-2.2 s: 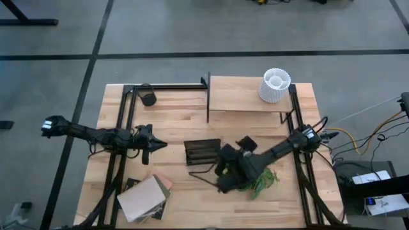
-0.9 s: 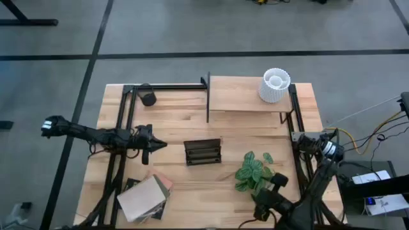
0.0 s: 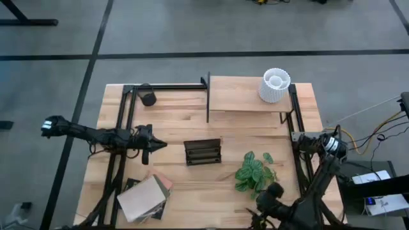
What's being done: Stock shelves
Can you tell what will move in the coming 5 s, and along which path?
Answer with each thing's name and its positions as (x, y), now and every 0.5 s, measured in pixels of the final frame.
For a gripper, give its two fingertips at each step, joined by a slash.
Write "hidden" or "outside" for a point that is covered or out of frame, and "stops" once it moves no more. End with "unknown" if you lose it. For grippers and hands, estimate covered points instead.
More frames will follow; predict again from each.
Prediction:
right gripper: (246, 208)/(256, 190) (219, 192)/(229, 176) (213, 168)/(228, 157) (222, 168)/(239, 159) (231, 169)/(250, 162) (235, 171)/(255, 164) (237, 169)/(256, 169) (238, 166)/(256, 174) (240, 165)/(255, 177) (242, 165)/(257, 179) (245, 165)/(258, 179)

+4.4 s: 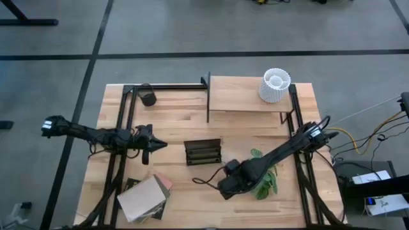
potted green plant: (258, 174) (259, 174) (260, 174) (260, 174) (259, 173) (257, 172) (253, 170) (248, 164) (242, 154) (231, 134) (225, 108)
right gripper: (242, 165)/(256, 179) (244, 165)/(258, 179) (246, 165)/(259, 179) (247, 165)/(259, 179) (248, 166)/(258, 178) (248, 167)/(257, 177) (246, 166)/(255, 176) (241, 161)/(251, 170) (235, 153)/(245, 160) (224, 134)/(235, 140) (219, 110)/(231, 113)

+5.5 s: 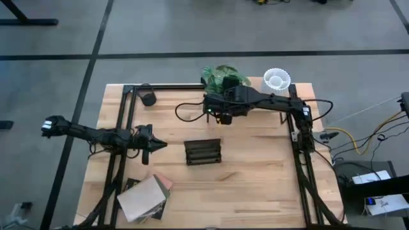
potted green plant: (225, 87) (224, 89) (231, 85) stops
right gripper: (219, 91)/(231, 93) (218, 92)/(231, 94) (224, 88)/(236, 92) (226, 88)/(238, 93) (225, 88)/(236, 93) (224, 88)/(235, 94) (223, 87)/(237, 94) (222, 86)/(239, 95) (221, 86)/(239, 96) (221, 88)/(240, 98) (223, 90)/(242, 97)

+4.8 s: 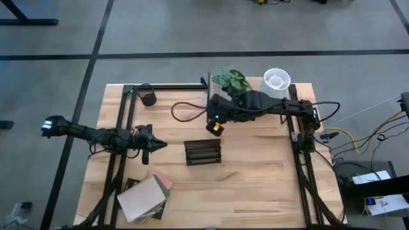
left gripper: (167, 144)/(167, 145) (167, 144)/(167, 145) (167, 144)/(167, 145) (167, 144)/(167, 145) (167, 144)/(167, 145) (167, 144)/(167, 145) (166, 140)/(166, 142) (165, 136)/(165, 137) (157, 154)/(156, 155) (157, 170)/(156, 171) (153, 174)/(152, 175)
right gripper: (222, 89)/(241, 98) (224, 91)/(245, 95) (233, 101)/(253, 103) (238, 109)/(256, 112) (236, 123)/(250, 121) (234, 142)/(240, 139) (233, 157)/(236, 154) (232, 169)/(233, 168) (219, 186)/(219, 185) (214, 187)/(214, 186) (207, 180)/(207, 179)

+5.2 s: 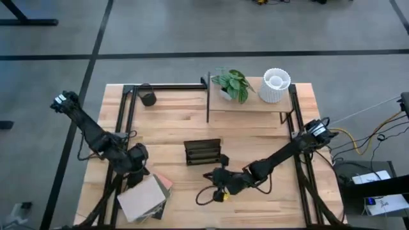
light gray notebook: (142, 199) (142, 199) (142, 199) (142, 199) (142, 199) (142, 199) (146, 200) (150, 198) (150, 194) (159, 184) (171, 173)
left gripper: (150, 173)/(148, 174) (142, 181)/(141, 182) (134, 188)/(133, 188) (130, 190)/(129, 190) (131, 190)/(129, 190) (133, 189)/(131, 190) (138, 188)/(136, 189) (143, 186)/(141, 187) (142, 183)/(141, 185) (146, 179)/(144, 180) (150, 174)/(149, 175)
right gripper: (203, 176)/(203, 174) (185, 190)/(186, 182) (170, 199)/(170, 188) (161, 199)/(162, 188) (161, 198)/(161, 187) (163, 200)/(163, 189) (163, 200)/(164, 190) (162, 195)/(163, 187) (161, 192)/(161, 189) (169, 183)/(169, 181) (180, 173)/(181, 171)

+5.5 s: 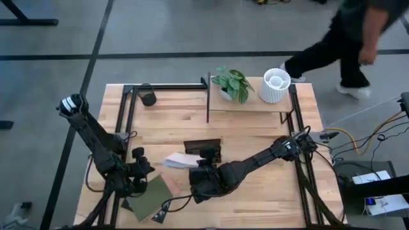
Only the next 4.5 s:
light gray notebook: (183, 161) (187, 156) (191, 153) (194, 152) stops
right gripper: (191, 163)/(192, 160) (192, 157)/(193, 155) (195, 154)/(196, 152) (199, 155)/(200, 152) (201, 155)/(203, 153) (202, 156)/(204, 153) (203, 156)/(204, 153) (203, 157)/(205, 152) (202, 159)/(207, 150) (201, 160)/(207, 149)

